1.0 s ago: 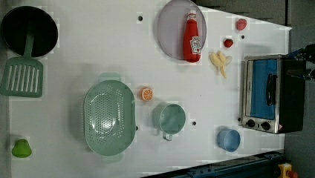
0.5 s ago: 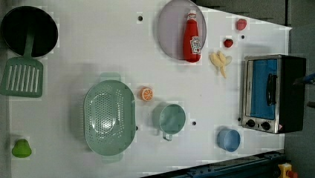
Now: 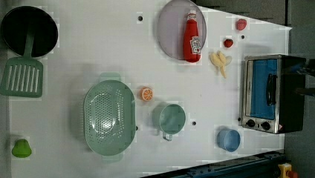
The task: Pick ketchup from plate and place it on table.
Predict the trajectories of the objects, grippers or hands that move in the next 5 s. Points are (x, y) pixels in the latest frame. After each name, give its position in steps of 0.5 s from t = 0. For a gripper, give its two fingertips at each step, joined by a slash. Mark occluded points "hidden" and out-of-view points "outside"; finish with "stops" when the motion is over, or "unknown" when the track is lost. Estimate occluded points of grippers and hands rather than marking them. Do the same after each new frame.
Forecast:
red ketchup bottle: (192, 38) (192, 38) (192, 38) (192, 38) (192, 38) (191, 37) (192, 35) (212, 33) (232, 31) (269, 34) (252, 69)
black robot gripper: (282, 71)/(296, 91) (248, 69)/(266, 84) (222, 61)/(239, 71) (207, 52)/(224, 59) (197, 43)/(213, 48) (187, 46)/(201, 49) (182, 47)/(194, 49) (202, 45)/(214, 48) (222, 44)/(234, 48) (254, 47)/(267, 50) (239, 81)/(252, 84)

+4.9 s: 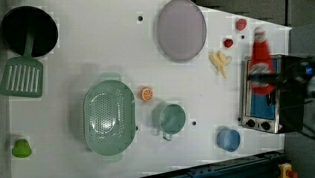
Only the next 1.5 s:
red ketchup bottle: (261, 64) (224, 83) (212, 86) (206, 88)
black robot gripper: (248, 77)/(260, 80) (214, 94)/(225, 96) (203, 94)/(215, 96) (212, 89)/(227, 98)

